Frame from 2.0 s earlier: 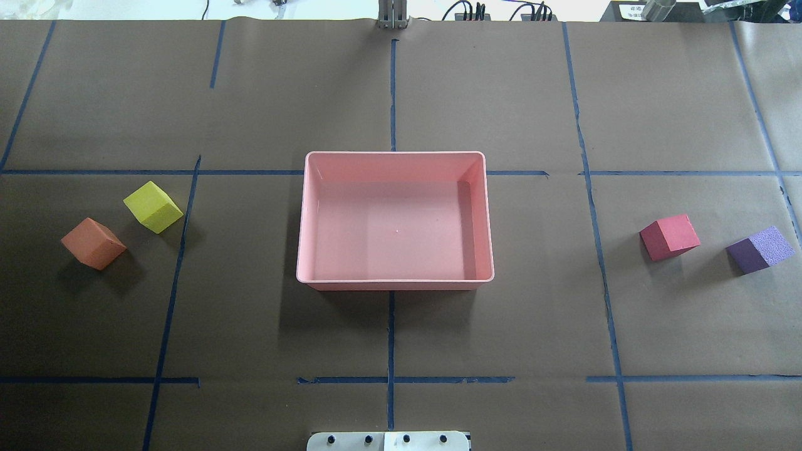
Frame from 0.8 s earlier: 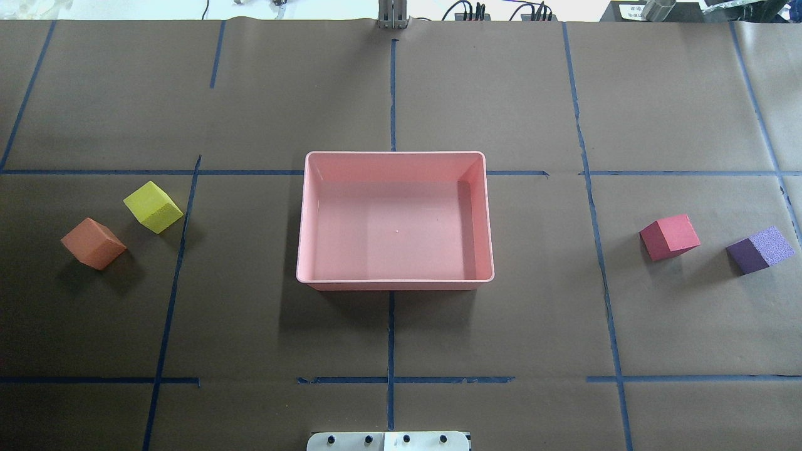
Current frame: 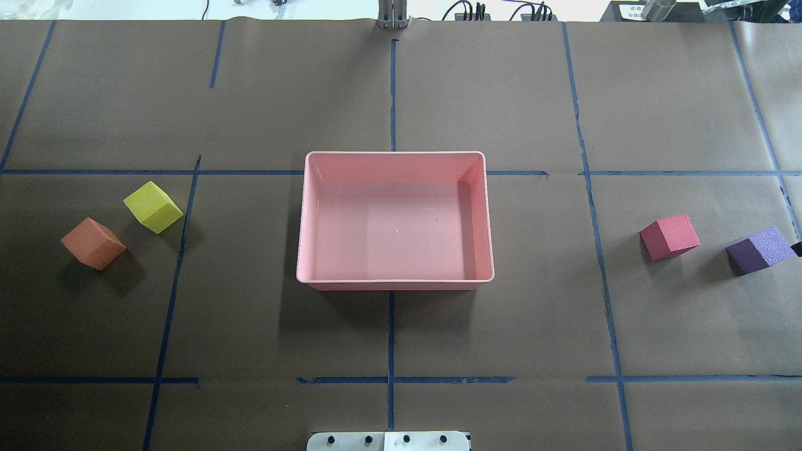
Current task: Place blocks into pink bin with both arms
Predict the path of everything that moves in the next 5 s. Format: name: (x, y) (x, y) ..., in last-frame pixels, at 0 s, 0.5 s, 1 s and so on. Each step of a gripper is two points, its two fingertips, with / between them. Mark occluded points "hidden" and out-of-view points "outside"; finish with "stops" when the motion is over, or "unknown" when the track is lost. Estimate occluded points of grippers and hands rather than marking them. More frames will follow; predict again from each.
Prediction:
purple block: (759, 251) (759, 251) (759, 251) (759, 251) (749, 246) (710, 215) (554, 217) (457, 238) (430, 237) (439, 224) (440, 222)
robot's left gripper: outside outside outside outside outside outside outside outside outside (15, 234)/(64, 212) (53, 244)/(99, 216)
robot's right gripper: (799, 250)/outside (773, 253)/outside (760, 251)/(795, 232) (747, 259)/(780, 242) (740, 253)/(761, 240) (696, 225)/(718, 213) (542, 221)/(569, 216) (429, 244)/(465, 246) (409, 243)/(458, 247) (439, 222)/(489, 229) (459, 215)/(508, 223)

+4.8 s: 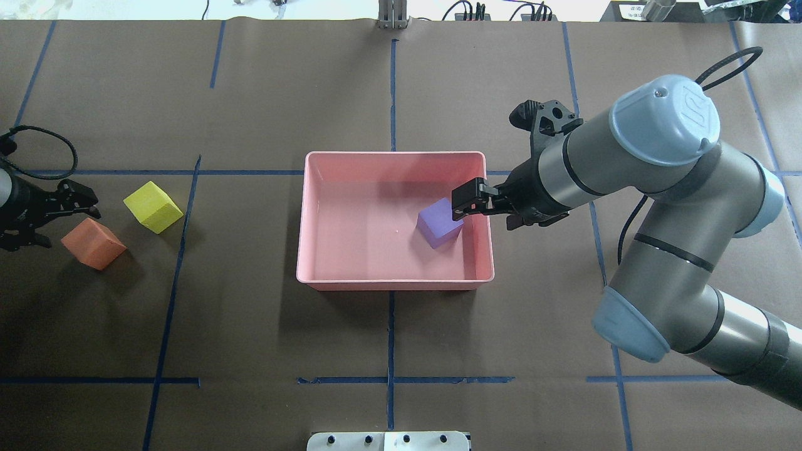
orange block: (94, 243) (94, 243) (94, 243) (121, 232) (149, 222) (210, 226) (288, 238) (366, 251) stops
yellow block: (153, 207) (153, 207) (153, 207) (159, 202) (166, 197) hidden hidden hidden hidden hidden hidden
robot's left gripper: (48, 241)/(94, 215) (59, 247)/(102, 218) (61, 255)/(105, 227) (79, 263)/(116, 240) (123, 241)/(148, 224) (264, 236)/(286, 214) (340, 254)/(369, 228) (339, 257)/(378, 221) stops
robot's right gripper: (456, 215)/(505, 223) (462, 215)/(511, 223) (467, 216)/(516, 224) (472, 216)/(522, 225) (474, 215)/(524, 224) (487, 197)/(536, 208) (558, 177)/(606, 191) (619, 192)/(668, 196) (654, 211)/(703, 206) (661, 223)/(709, 213) (657, 235)/(703, 225)

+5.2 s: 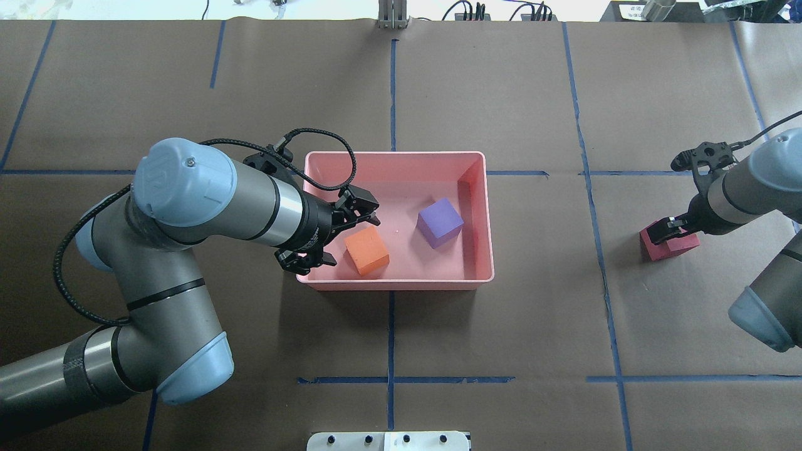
pinkish-red block: (670, 237) (654, 225) (637, 213) (543, 209) (461, 236) (428, 247) (419, 251) stops
robot's left gripper: (335, 258)/(374, 221) (335, 258)/(374, 221) (335, 256)/(374, 219) (314, 247)/(352, 209) (266, 204)/(301, 164) (203, 178)/(243, 149) (147, 162)/(195, 154) (135, 158)/(180, 170) (143, 177)/(185, 191) (135, 174)/(177, 187) (142, 170)/(182, 183)
robot's right gripper: (655, 239)/(701, 229) (648, 244)/(692, 234) (629, 229)/(658, 221) (515, 216)/(546, 212) (425, 234)/(458, 234) (409, 248)/(459, 249) (456, 236)/(506, 238) (510, 232)/(560, 232) (520, 234)/(570, 234) stops

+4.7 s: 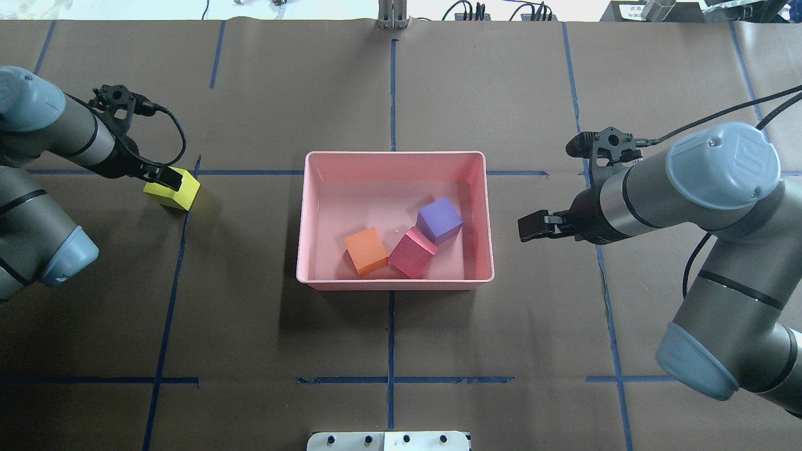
yellow block: (172, 187) (167, 191) (162, 195) (159, 198) (159, 198) (159, 198) (159, 198) (204, 192) (272, 184) (298, 199) (324, 213)
robot's left gripper: (136, 173)/(178, 186) (145, 169)/(185, 181) (147, 170)/(186, 181) (146, 172)/(184, 185) (141, 178)/(174, 198) (141, 182)/(174, 203) (143, 187)/(173, 206) (168, 188)/(191, 200) (257, 180)/(283, 179) (320, 203)/(355, 196) (298, 198)/(342, 190)
robot's right gripper: (524, 235)/(573, 234) (522, 235)/(571, 234) (523, 235)/(572, 234) (522, 235)/(571, 234) (523, 234)/(573, 233) (524, 234)/(573, 234) (524, 234)/(573, 234) (529, 236)/(578, 235) (549, 234)/(599, 231) (561, 232)/(610, 228) (569, 232)/(619, 228)

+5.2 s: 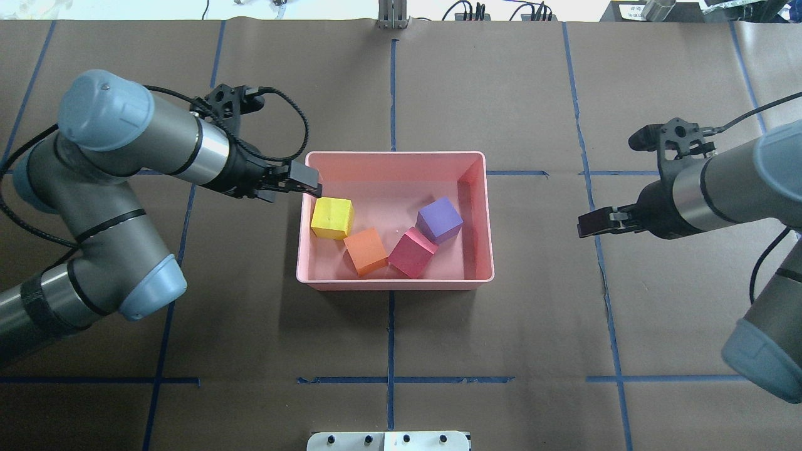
robot's left gripper: (275, 196)/(318, 192) (163, 185)/(202, 189) (8, 176)/(49, 186) outside outside outside outside outside outside outside outside
robot's right gripper: (583, 230)/(633, 225) (672, 208)/(720, 197) (783, 194)/outside outside outside outside outside outside outside outside outside

